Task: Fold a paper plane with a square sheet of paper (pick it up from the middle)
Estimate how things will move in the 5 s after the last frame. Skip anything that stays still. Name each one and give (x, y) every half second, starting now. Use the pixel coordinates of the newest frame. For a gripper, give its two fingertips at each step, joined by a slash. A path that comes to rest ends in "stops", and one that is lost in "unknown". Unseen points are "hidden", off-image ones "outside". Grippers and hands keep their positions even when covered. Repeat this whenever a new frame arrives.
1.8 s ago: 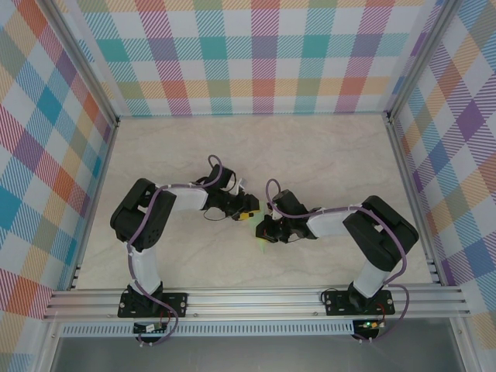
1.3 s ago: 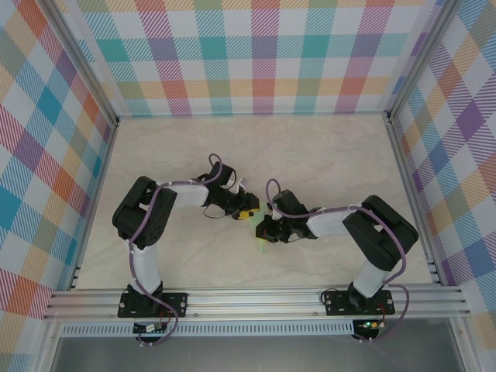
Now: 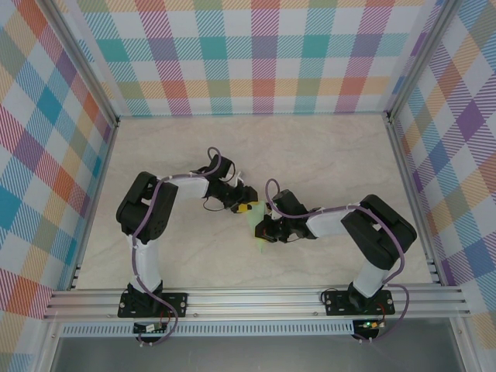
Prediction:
robot's left gripper: (250, 207)/(258, 202) (247, 201)/(255, 196) (238, 190)/(245, 185) (246, 202)/(251, 199) (244, 205)/(249, 202) (236, 197)/(242, 193) (252, 202)/(257, 200) (253, 215)/(258, 212) stops
robot's right gripper: (255, 238)/(255, 238) (255, 238)/(255, 238) (254, 238)/(254, 238) (254, 237)/(254, 238) (254, 238)/(254, 238) (254, 237)/(254, 238) (253, 237)/(254, 238) (253, 238)/(255, 238) (253, 239)/(254, 239) (263, 256)/(264, 256) (250, 242)/(252, 243)

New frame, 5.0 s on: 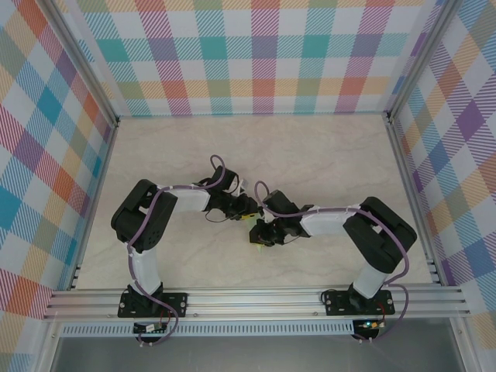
robot's left gripper: (253, 215)/(258, 213) (253, 215)/(257, 213) (251, 215)/(257, 212) (250, 211)/(257, 208) (244, 206)/(254, 203) (238, 208)/(249, 205) (229, 212)/(237, 209) (240, 210)/(247, 207) (246, 217)/(252, 215) (246, 217)/(252, 215) (249, 211)/(254, 209)
robot's right gripper: (250, 242)/(252, 242) (260, 258)/(262, 258) (277, 238)/(285, 240) (280, 231)/(291, 235) (284, 232)/(295, 237) (263, 230)/(267, 232) (246, 227)/(248, 228) (249, 234)/(252, 235) (249, 234)/(251, 235) (249, 235)/(252, 236) (252, 238)/(255, 240)

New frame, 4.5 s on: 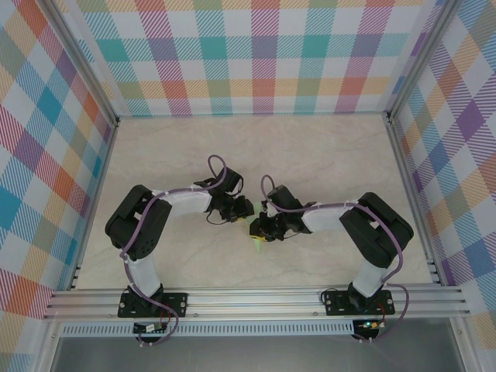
robot's left gripper: (246, 217)/(252, 215) (249, 211)/(255, 208) (254, 210)/(259, 207) (250, 207)/(255, 204) (247, 202)/(251, 198) (242, 185)/(247, 181) (257, 206)/(262, 204) (254, 212)/(259, 209) stops
robot's right gripper: (249, 235)/(252, 236) (252, 238)/(255, 240) (254, 239)/(257, 240) (254, 239)/(257, 241) (254, 239)/(257, 240) (255, 239)/(258, 240) (255, 238)/(258, 240) (252, 234)/(256, 235) (251, 238)/(256, 240) (253, 245)/(258, 247) (259, 257)/(264, 259)

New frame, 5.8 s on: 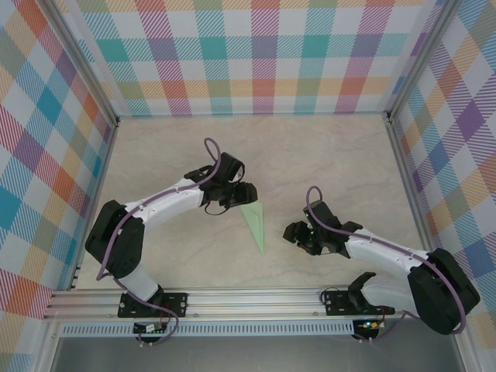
green paper plane: (255, 220) (255, 220) (255, 220) (255, 220) (255, 220) (255, 220) (255, 220) (256, 219) (262, 209) (268, 204) (271, 206)
robot's left gripper: (242, 201)/(254, 198) (247, 219)/(261, 217) (242, 224)/(249, 222) (241, 222)/(242, 222) (241, 222)/(242, 222) (241, 222)/(242, 222) (241, 222)/(242, 222) (240, 223)/(242, 222) (221, 214)/(232, 211) (211, 216)/(222, 212) (210, 217)/(221, 212)
robot's right gripper: (286, 237)/(297, 244) (278, 229)/(291, 236) (270, 229)/(282, 235) (257, 226)/(268, 231) (252, 227)/(262, 232) (251, 230)/(258, 232) (252, 232)/(257, 233) (252, 233)/(254, 233) (264, 218)/(265, 218) (268, 215)/(270, 215) (268, 217)/(272, 217)

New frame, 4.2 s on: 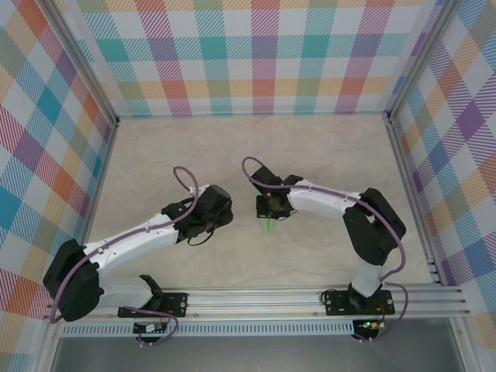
robot's left gripper: (215, 216)/(226, 212) (211, 216)/(221, 212) (210, 217)/(221, 213) (211, 217)/(220, 213) (210, 217)/(221, 213) (209, 216)/(222, 211) (179, 206)/(203, 197) (147, 205)/(173, 194) (149, 192)/(176, 187) (153, 187)/(179, 183) (154, 184)/(180, 181)
robot's right gripper: (266, 213)/(267, 213) (268, 217)/(271, 217) (268, 217)/(272, 217) (267, 217)/(272, 217) (266, 211)/(278, 212) (292, 190)/(318, 193) (338, 194)/(368, 200) (335, 195)/(363, 197) (329, 181)/(356, 182) (326, 181)/(352, 181) (326, 180)/(352, 180)

